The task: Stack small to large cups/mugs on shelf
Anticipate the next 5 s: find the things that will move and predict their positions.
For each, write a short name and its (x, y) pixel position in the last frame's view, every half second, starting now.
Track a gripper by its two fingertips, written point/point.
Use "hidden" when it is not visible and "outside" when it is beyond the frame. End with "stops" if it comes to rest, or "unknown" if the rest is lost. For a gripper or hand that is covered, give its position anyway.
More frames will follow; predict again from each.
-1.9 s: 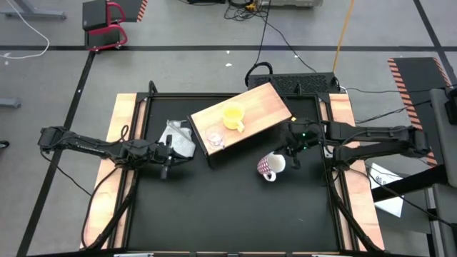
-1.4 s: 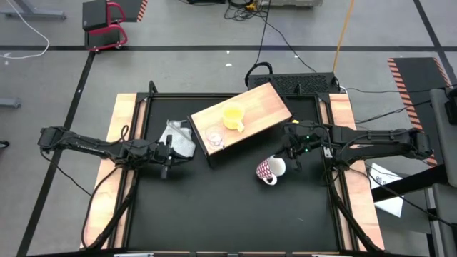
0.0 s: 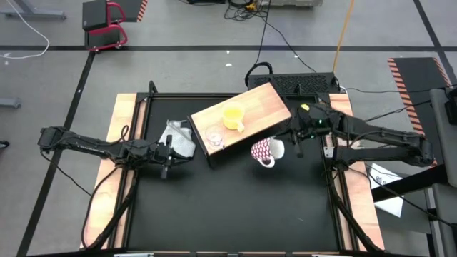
red and white patterned mug: (268, 151) (269, 135) (270, 122) (272, 109) (272, 108) (272, 107) (274, 106) stops
right gripper: (272, 136)/(273, 139) (272, 119)/(273, 123) (271, 107)/(273, 111) (271, 95)/(273, 98) (271, 94)/(273, 97) (271, 93)/(273, 96) (273, 93)/(275, 96) (274, 92)/(276, 95) (273, 91)/(276, 95) stops

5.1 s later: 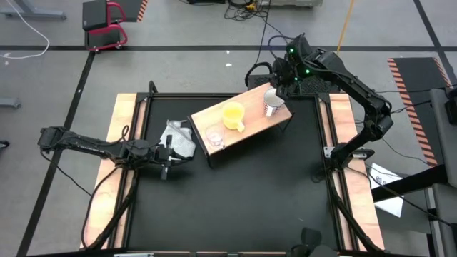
left gripper: (193, 158)/(193, 160) (193, 158)/(193, 160) (192, 158)/(192, 160) (191, 160)/(191, 162) (189, 161)/(189, 164) (187, 163)/(187, 165) (186, 166)/(186, 168) (185, 168)/(185, 170) (186, 167)/(186, 169) (186, 164)/(186, 166) (187, 158)/(187, 161)
right gripper: (273, 88)/(278, 96) (273, 83)/(281, 93) (281, 111)/(282, 119) (294, 131)/(294, 135) (304, 139)/(304, 141) (305, 134)/(305, 136) (297, 131)/(297, 133) (288, 138)/(288, 140) (285, 149)/(285, 151) (284, 155)/(284, 157) (283, 156)/(283, 158)

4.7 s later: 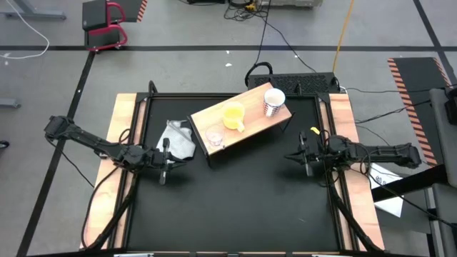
left gripper: (186, 163)/(186, 165) (186, 159)/(186, 161) (183, 159)/(183, 162) (179, 157)/(179, 160) (176, 146)/(177, 148) (174, 136)/(175, 139) (176, 142)/(177, 145) stops

